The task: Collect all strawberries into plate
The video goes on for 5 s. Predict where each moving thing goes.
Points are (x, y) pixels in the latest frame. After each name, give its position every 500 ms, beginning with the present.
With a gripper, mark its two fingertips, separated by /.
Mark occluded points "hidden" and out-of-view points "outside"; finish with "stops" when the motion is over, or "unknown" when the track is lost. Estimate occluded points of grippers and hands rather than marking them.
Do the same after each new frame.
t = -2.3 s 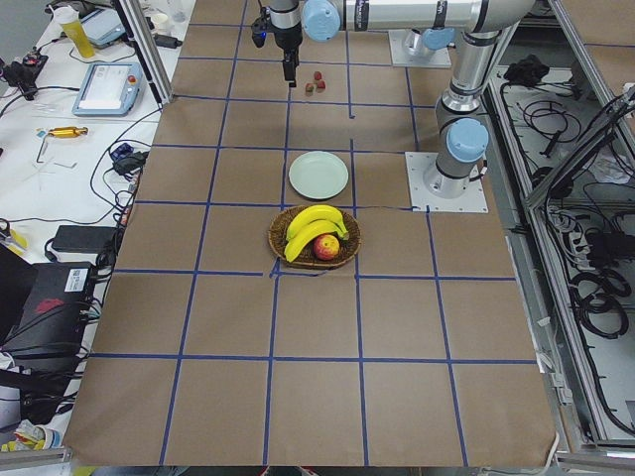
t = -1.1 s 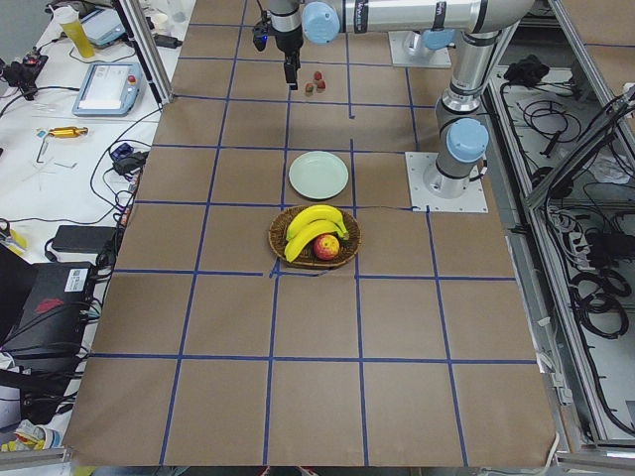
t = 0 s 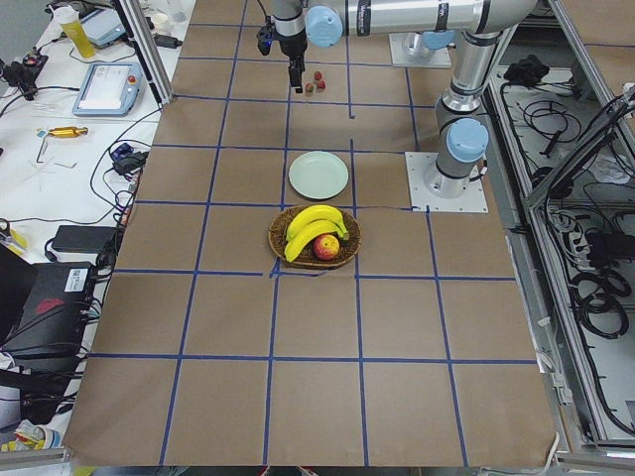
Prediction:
robot's left gripper: (300, 94)/(301, 74) (296, 99)/(298, 80) (292, 107)/(295, 89) (293, 111)/(296, 93) stops
robot's right gripper: outside outside (302, 16)/(300, 2) (307, 42)/(304, 29) (311, 57)/(314, 44) (308, 62)/(316, 48) (302, 68)/(315, 56) (300, 73)/(315, 63) (305, 78)/(319, 67) (310, 79)/(320, 71) (312, 76)/(316, 72)

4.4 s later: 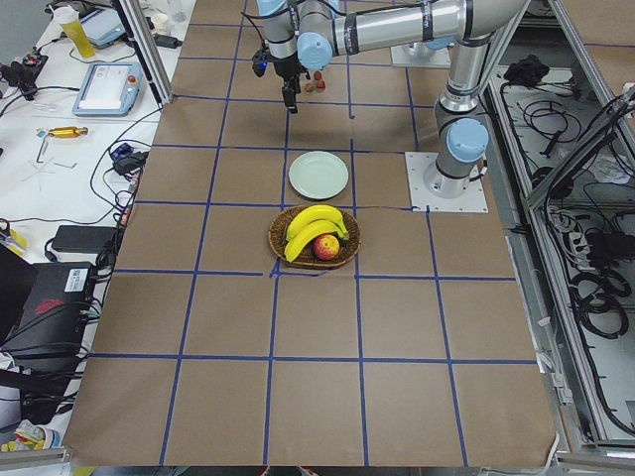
red strawberry: (317, 75) (316, 74) (313, 77) (310, 80) (307, 83) (310, 94) (314, 107) (320, 109) stops
robot's right gripper: (309, 79)/(320, 70) (312, 77)/(317, 73) (304, 65)/(309, 61) (294, 61)/(298, 57) (305, 85)/(307, 81) (310, 105)/(311, 101) (313, 110)/(315, 105) (308, 105)/(312, 94) (303, 81)/(306, 68) (310, 71)/(306, 58) (312, 82)/(307, 69)

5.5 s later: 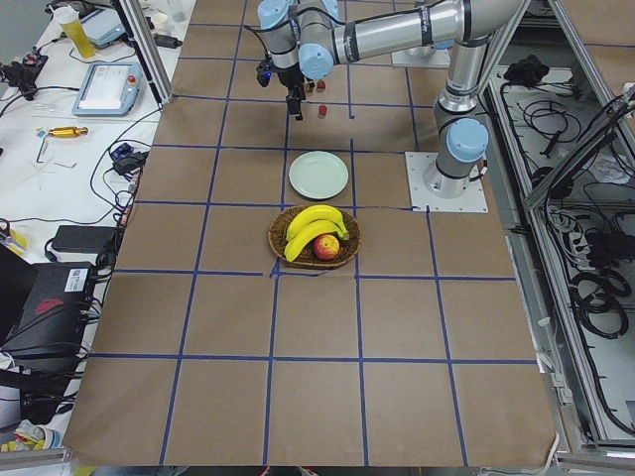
red strawberry with green top: (310, 88) hidden hidden hidden hidden (304, 107) (304, 110) (305, 117) stops
robot's right gripper: (311, 86)/(307, 75) (311, 90)/(307, 79) (311, 90)/(309, 85) (304, 85)/(303, 80) (299, 85)/(298, 81) (305, 103)/(302, 99) (308, 115)/(304, 111) (308, 112)/(300, 103) (303, 93)/(296, 81) (305, 81)/(299, 68) (320, 84)/(314, 71)

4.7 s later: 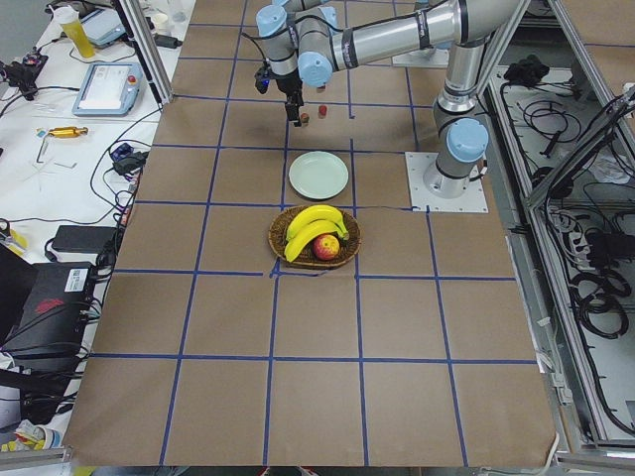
red strawberry: (320, 85) (320, 85) (320, 85) (320, 85) hidden hidden hidden (304, 103) (309, 113) (314, 125) (315, 133)
robot's right gripper: (309, 80)/(304, 67) (323, 86)/(317, 72) (325, 87)/(320, 75) (326, 87)/(322, 78) (320, 83)/(318, 79) (300, 71)/(299, 67) (297, 77)/(296, 73) (307, 102)/(305, 98) (317, 121)/(315, 118) (319, 126)/(317, 123) (317, 123)/(312, 115)

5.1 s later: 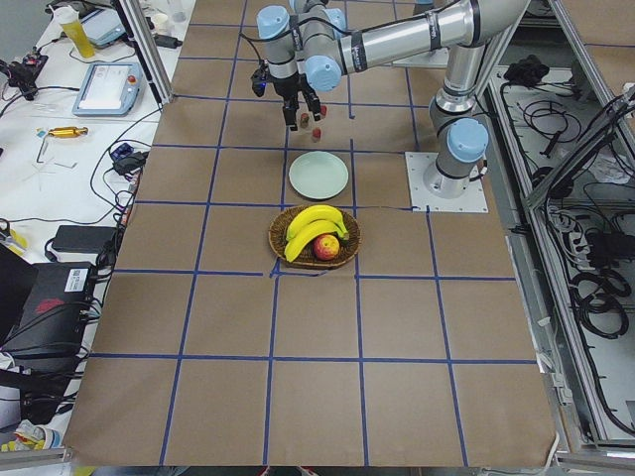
red strawberry: (316, 134) (316, 134) (316, 134) (316, 134) (316, 134) (316, 134) (314, 133) (311, 130) (310, 149) (310, 172) (310, 191)
robot's left gripper: (294, 131)/(296, 111) (293, 127)/(295, 108) (293, 121)/(296, 102) (296, 125)/(299, 106) (305, 134)/(309, 116) (310, 139)/(314, 122) (315, 137)/(317, 130) (312, 133)/(313, 127) (304, 138)/(306, 132) (308, 174)/(311, 168) (310, 184)/(315, 171)
robot's right gripper: (315, 120)/(310, 111) (307, 71)/(303, 58) (302, 29)/(301, 16) (303, 13)/outside stops

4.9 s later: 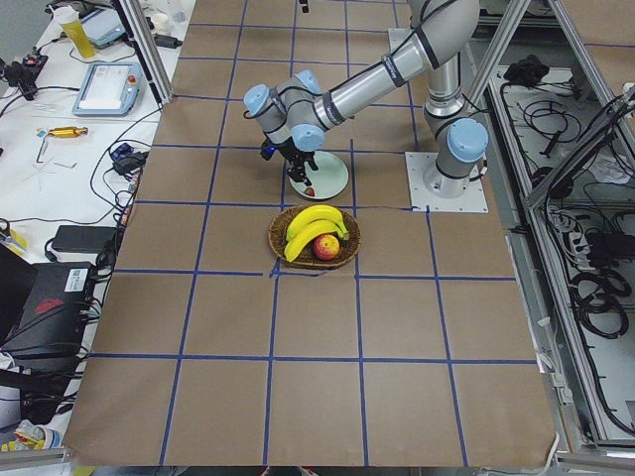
red strawberry with green top: hidden hidden (305, 118) (305, 118) (304, 118) (303, 118) (301, 124) (300, 148) (303, 171) (313, 188) (317, 191)
red strawberry: (310, 191) (318, 188) (326, 185) stops
robot's left gripper: (311, 185)/(316, 174) (296, 158)/(301, 139) (293, 133)/(296, 114) (300, 125)/(304, 107) (307, 121)/(309, 110) (307, 122)/(309, 112) (301, 123)/(304, 116) (292, 144)/(295, 137) (304, 176)/(309, 170) (303, 171)/(313, 154) (304, 136)/(310, 117)

